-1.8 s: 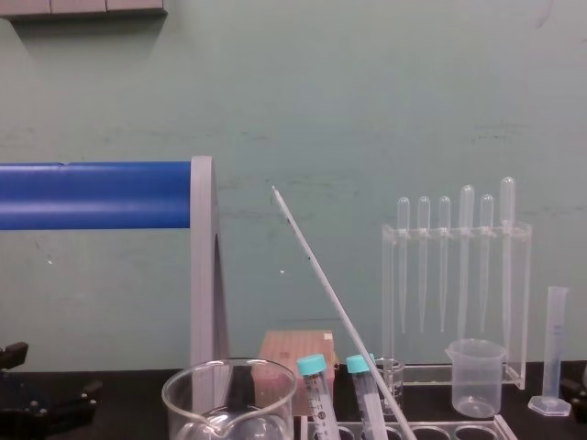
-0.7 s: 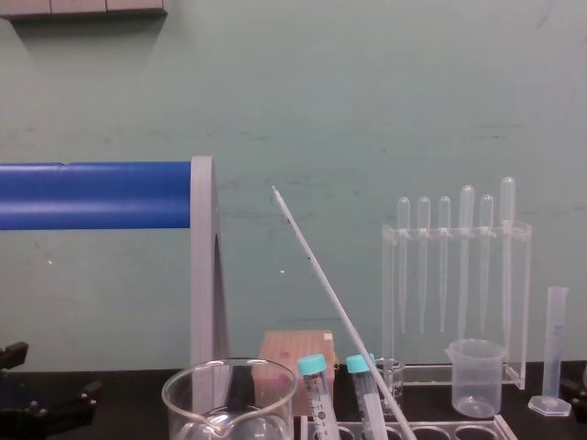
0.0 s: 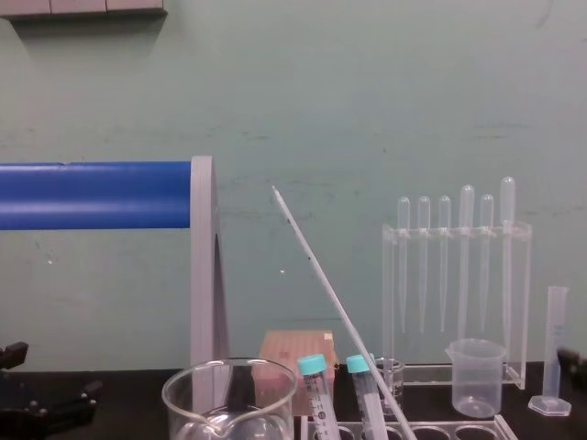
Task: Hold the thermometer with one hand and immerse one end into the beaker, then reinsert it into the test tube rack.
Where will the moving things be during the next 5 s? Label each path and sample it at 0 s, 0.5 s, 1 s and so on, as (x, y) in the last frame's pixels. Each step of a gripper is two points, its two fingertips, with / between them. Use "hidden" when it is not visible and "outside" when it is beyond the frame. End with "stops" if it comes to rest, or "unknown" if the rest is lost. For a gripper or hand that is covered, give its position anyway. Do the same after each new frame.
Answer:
glass thermometer: (357, 338) (357, 338) (357, 338) (357, 338) (357, 338) (357, 338) (357, 338) (358, 338) (363, 324) (372, 234) (342, 190)
right black gripper: (561, 356)/(585, 323) (460, 287)/(491, 261) (359, 219)/(394, 200) (295, 252)/(337, 232) (282, 280)/(328, 260) (279, 284)/(325, 263) (286, 280)/(321, 263) (297, 275)/(317, 265) (307, 250)/(316, 245) (334, 129)/(342, 128) (315, 72)/(323, 73)

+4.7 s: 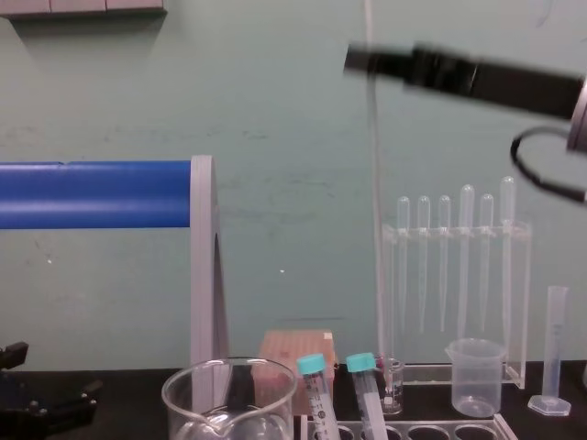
glass thermometer: (376, 179) (319, 198) (263, 217) (206, 236) (211, 276) (213, 297) (214, 300) stops
right black gripper: (349, 59)/(358, 60) (291, 81)/(300, 82) (233, 103)/(243, 104) (175, 125)/(185, 126) (178, 184)/(189, 181) (180, 213)/(190, 209) (181, 217)/(191, 212) stops

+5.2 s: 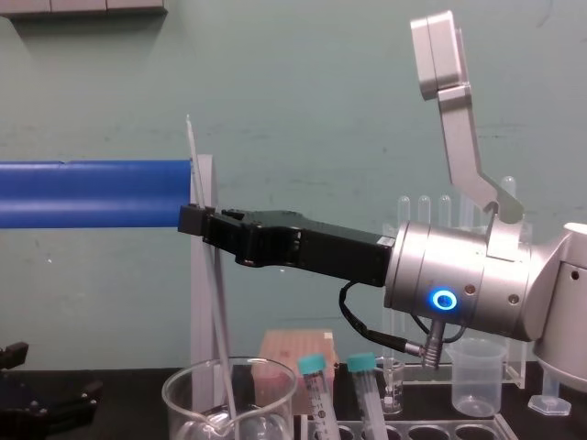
glass thermometer: (216, 303) (216, 304) (216, 304) (217, 305) (217, 305) (215, 291) (261, 167) (344, 62) (413, 180) (413, 252) (398, 298)
right black gripper: (182, 220)/(193, 215) (182, 220)/(193, 216) (182, 221)/(193, 216) (183, 222)/(193, 217) (183, 223)/(193, 218) (183, 203)/(193, 200) outside outside (387, 54)/(396, 57) (379, 151)/(388, 151) (360, 213)/(370, 211)

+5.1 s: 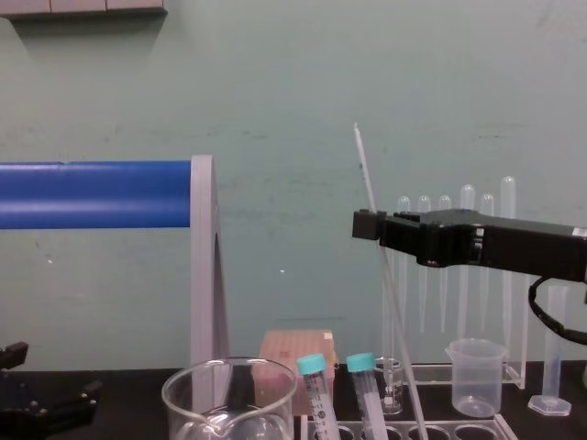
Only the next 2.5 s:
glass thermometer: (395, 306) (393, 315) (375, 329) (364, 336) stops
right black gripper: (357, 225)/(366, 222) (352, 235)/(361, 231) (341, 236)/(363, 228) (342, 220)/(378, 211) (423, 230)/(475, 227) (527, 285)/(585, 283)

